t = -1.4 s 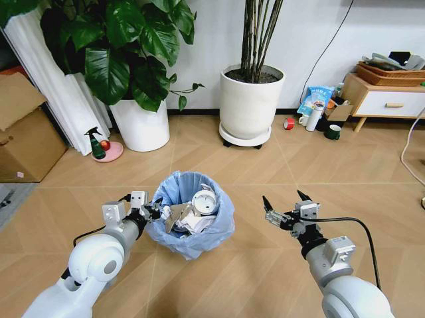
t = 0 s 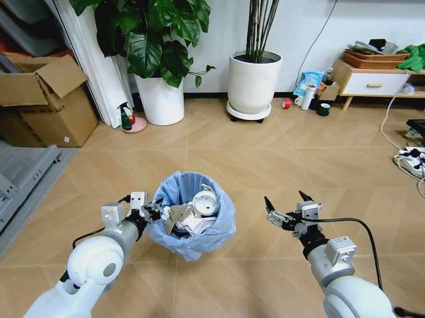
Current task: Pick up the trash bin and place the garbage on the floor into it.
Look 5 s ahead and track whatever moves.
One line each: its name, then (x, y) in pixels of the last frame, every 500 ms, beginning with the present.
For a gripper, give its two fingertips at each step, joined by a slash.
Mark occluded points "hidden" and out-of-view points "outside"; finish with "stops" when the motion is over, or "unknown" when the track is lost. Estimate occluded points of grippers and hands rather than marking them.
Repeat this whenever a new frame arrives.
trash bin with blue liner: (191, 216) (191, 216) (190, 215) (190, 215) (189, 214) (190, 216) (189, 216) (180, 217) (158, 218) (153, 226) (155, 227)
robot's left gripper: (162, 201)/(162, 201) (161, 201)/(161, 201) (161, 200)/(161, 200) (161, 200)/(161, 200) (160, 199)/(160, 199) (160, 201)/(160, 201) (160, 202)/(160, 202) (145, 206)/(145, 206) (125, 217)/(125, 217) (126, 225)/(126, 225) (126, 225)/(127, 224)

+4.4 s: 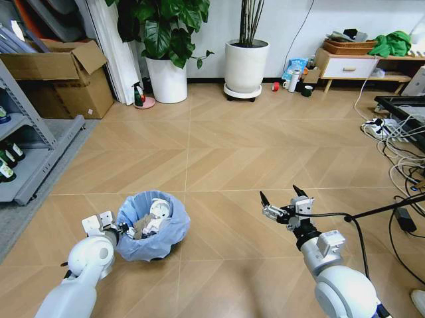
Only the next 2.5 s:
robot's left gripper: (125, 225)/(125, 225) (127, 225)/(127, 225) (121, 225)/(132, 219) (114, 215)/(136, 206) (112, 193)/(140, 191) (107, 205)/(140, 205)
robot's right gripper: (291, 186)/(263, 193) (292, 186)/(263, 193) (294, 185)/(265, 191) (295, 183)/(266, 189) (313, 181)/(283, 185) (348, 194)/(314, 194)

